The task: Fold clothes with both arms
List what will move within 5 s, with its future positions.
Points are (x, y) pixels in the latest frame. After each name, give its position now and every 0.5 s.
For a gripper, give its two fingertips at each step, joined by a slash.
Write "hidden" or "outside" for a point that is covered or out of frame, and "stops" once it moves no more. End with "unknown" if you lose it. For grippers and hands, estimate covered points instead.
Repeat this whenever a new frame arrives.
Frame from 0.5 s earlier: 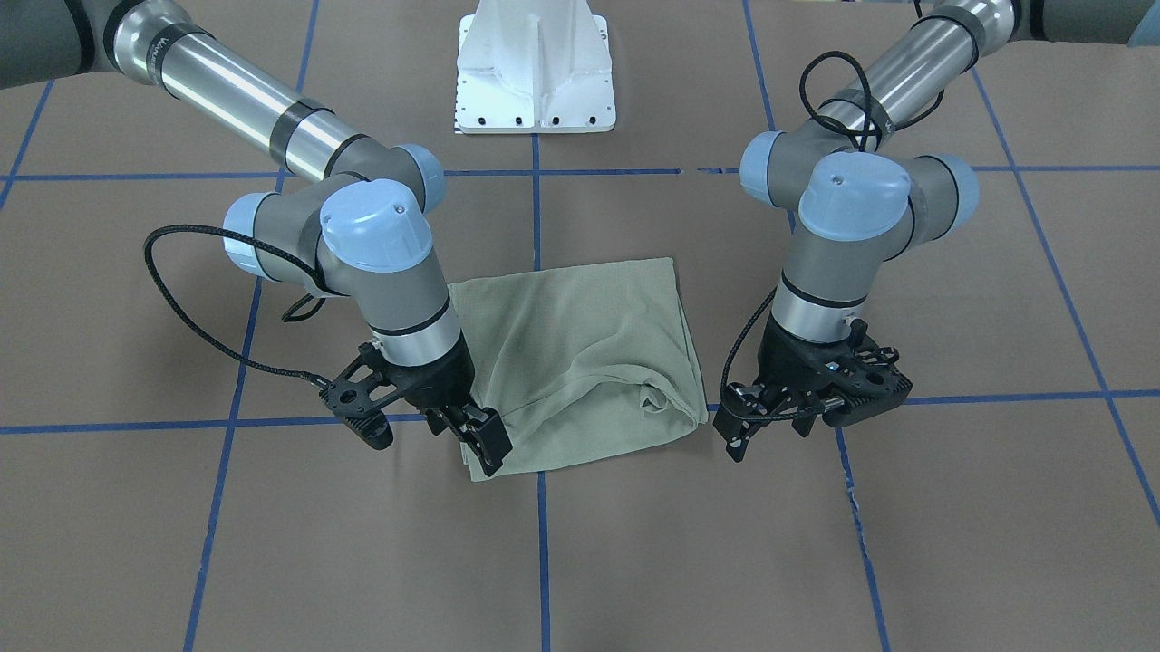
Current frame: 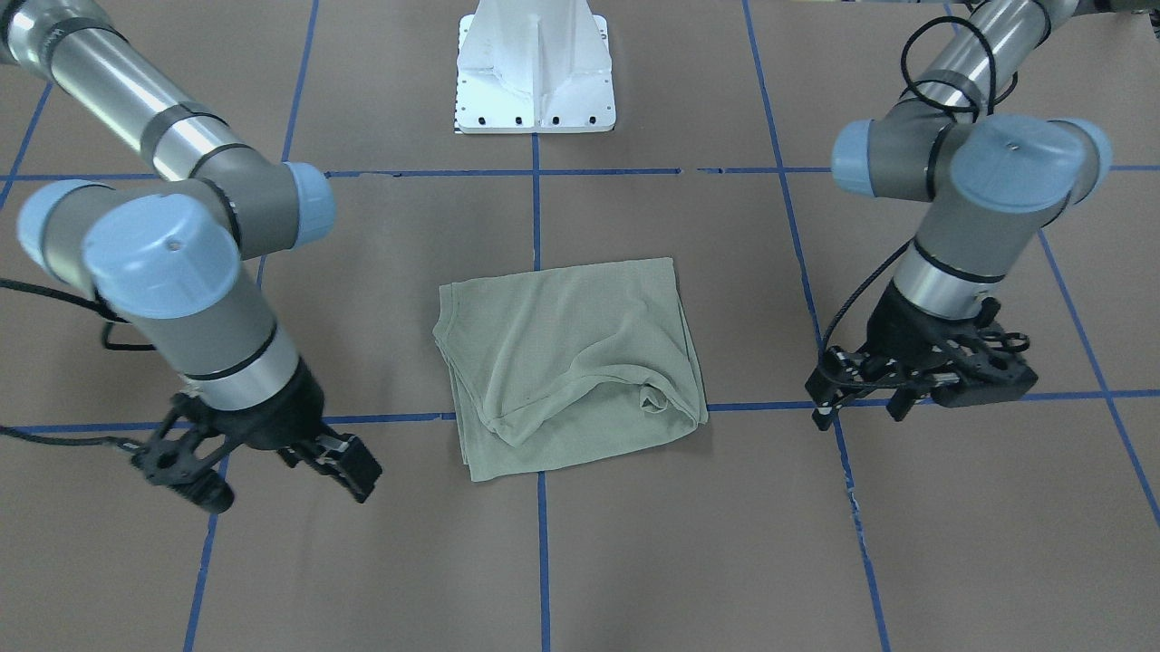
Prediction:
robot's left gripper: (885, 420)/(816, 428) (1073, 379)/(990, 374) outside outside outside outside outside stops
robot's right gripper: (369, 494)/(306, 462) (80, 469)/outside outside outside outside outside outside outside outside outside outside

